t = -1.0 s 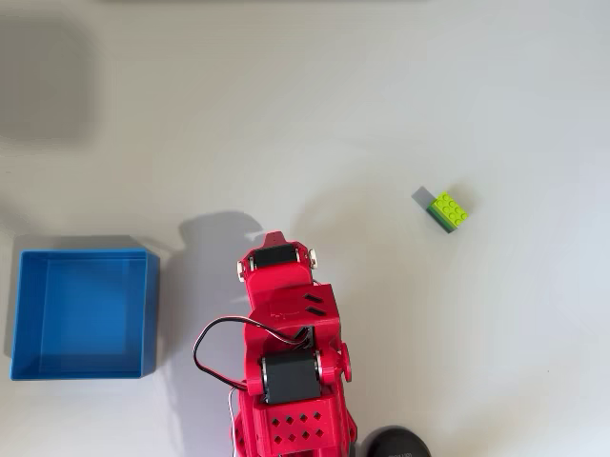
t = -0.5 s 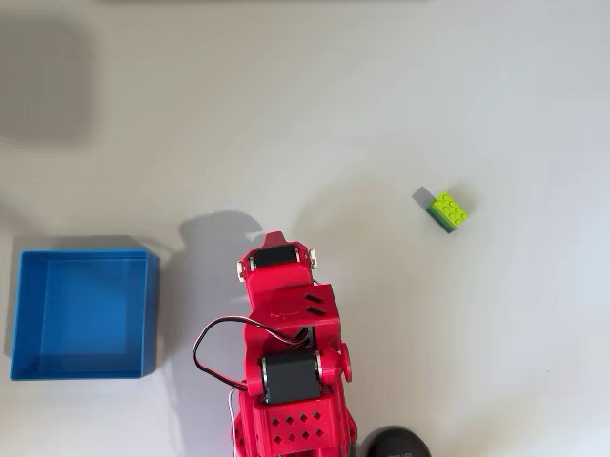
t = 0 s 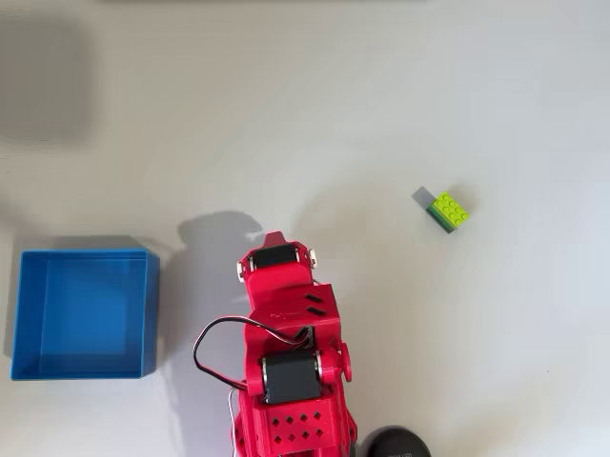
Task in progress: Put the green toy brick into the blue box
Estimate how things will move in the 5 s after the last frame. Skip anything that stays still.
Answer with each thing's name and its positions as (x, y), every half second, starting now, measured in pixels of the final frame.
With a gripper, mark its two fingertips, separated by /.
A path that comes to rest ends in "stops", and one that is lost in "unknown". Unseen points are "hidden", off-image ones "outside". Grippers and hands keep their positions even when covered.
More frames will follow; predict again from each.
red robot gripper: (274, 238)/(276, 249) (273, 238)/(274, 249) (282, 226)/(283, 238) (344, 228)/(341, 246) (397, 220)/(385, 241) (449, 211)/(430, 237) (463, 204)/(438, 232) (458, 202)/(437, 227) (451, 199)/(435, 221) (437, 191)/(423, 211) (369, 166)/(364, 188)

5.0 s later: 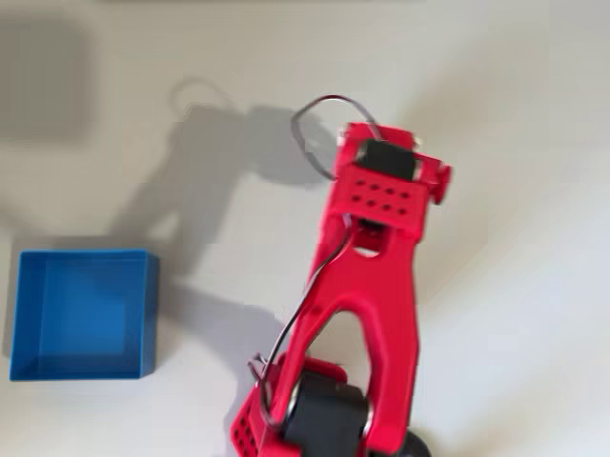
red robot gripper: (369, 166)/(364, 188) (272, 157)/(276, 180) (178, 205)/(186, 226) (83, 253)/(95, 272) (47, 269)/(59, 289) (49, 262)/(59, 287) (51, 256)/(59, 284) (48, 255)/(60, 281) (81, 233)/(98, 255) (177, 206)/(191, 224) (248, 224)/(254, 239)

